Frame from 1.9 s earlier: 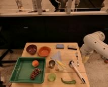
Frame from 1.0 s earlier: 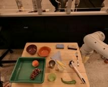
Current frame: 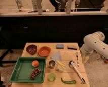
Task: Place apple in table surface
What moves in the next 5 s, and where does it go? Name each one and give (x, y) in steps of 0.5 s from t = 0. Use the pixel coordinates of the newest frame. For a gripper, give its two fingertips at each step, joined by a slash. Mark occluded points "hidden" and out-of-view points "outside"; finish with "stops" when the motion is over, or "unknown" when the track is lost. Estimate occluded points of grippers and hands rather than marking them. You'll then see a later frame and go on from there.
robot's right gripper: (83, 63)/(80, 50) (82, 61)/(78, 49) (72, 59)/(64, 48) (62, 58)/(51, 50) (52, 61)/(40, 56) (50, 62)/(38, 58) (49, 61)/(37, 58) (45, 60)/(32, 59) (41, 61)/(28, 60) (40, 61)/(27, 61) (41, 62)/(29, 62)

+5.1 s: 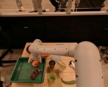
red-orange apple: (35, 63) (35, 63) (35, 63) (35, 63) (35, 64) (35, 63) (36, 61) (41, 54) (49, 46) (56, 46) (62, 49)
robot's right gripper: (40, 62)/(28, 63) (40, 62)/(28, 63) (40, 63)/(29, 64) (41, 64)/(29, 65) (39, 64)/(30, 65) (38, 64)/(32, 65) (38, 63)/(32, 64) (44, 53)/(37, 52) (51, 45)/(47, 43) (57, 48)/(54, 47) (63, 52)/(61, 50)

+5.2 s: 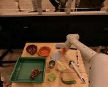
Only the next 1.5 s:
red-orange apple: (64, 50) (64, 52) (64, 54) (64, 55)
robot's right gripper: (64, 52)/(62, 50) (69, 53)/(63, 49) (70, 57)/(61, 51) (69, 58)/(60, 53)

